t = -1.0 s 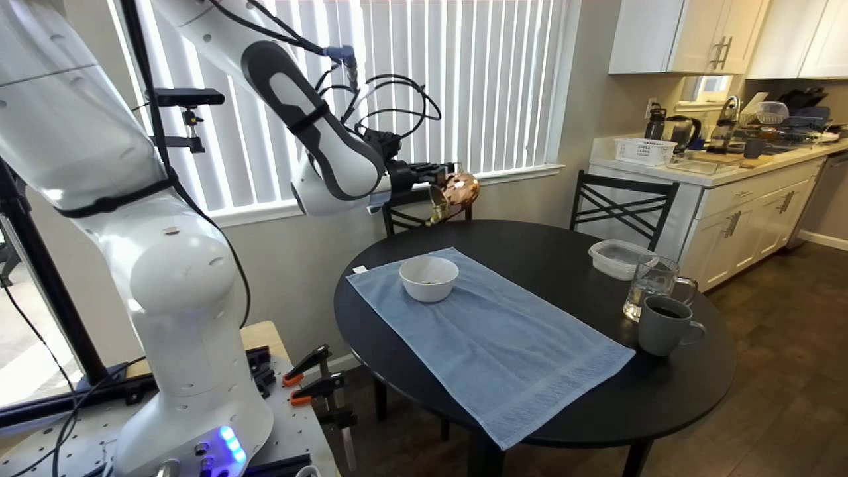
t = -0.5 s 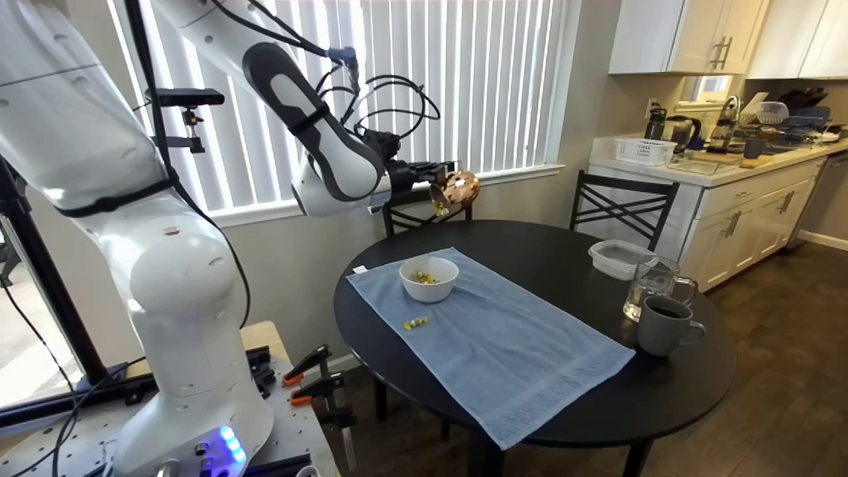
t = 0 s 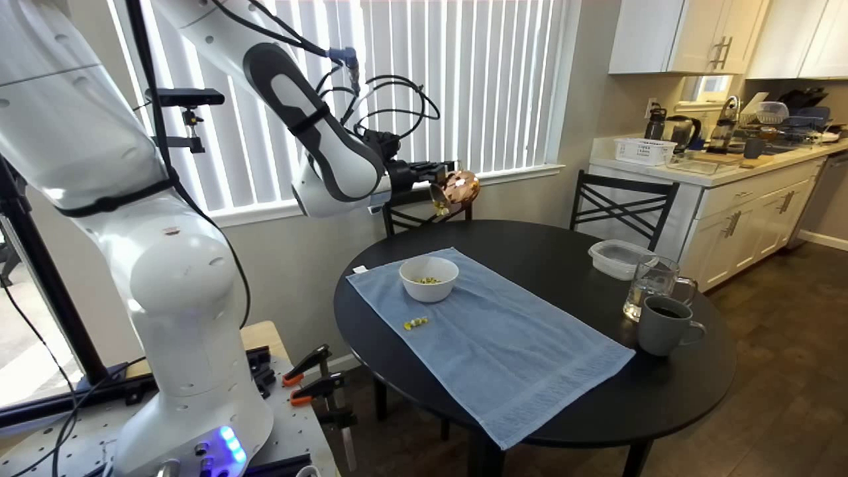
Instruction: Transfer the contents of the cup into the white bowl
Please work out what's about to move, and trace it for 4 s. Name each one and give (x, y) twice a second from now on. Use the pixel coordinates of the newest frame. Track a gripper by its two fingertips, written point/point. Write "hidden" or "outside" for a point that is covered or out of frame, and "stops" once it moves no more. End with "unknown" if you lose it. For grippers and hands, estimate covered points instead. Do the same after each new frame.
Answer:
copper cup: (456, 189) (457, 184) (457, 176) (456, 169) (455, 167) (453, 178) (458, 199) (470, 227) (464, 223)
yellow wrapped candy: (440, 203) (442, 199) (442, 197) (439, 213) (438, 260) (437, 278) stops
gripper: (451, 164)/(453, 164) (453, 160)/(455, 161) (449, 152)/(451, 153) (447, 143)/(449, 143) (446, 141)/(448, 141) (446, 155)/(448, 156) (453, 171)/(455, 172) (476, 200)/(477, 201) (476, 202)/(477, 204)

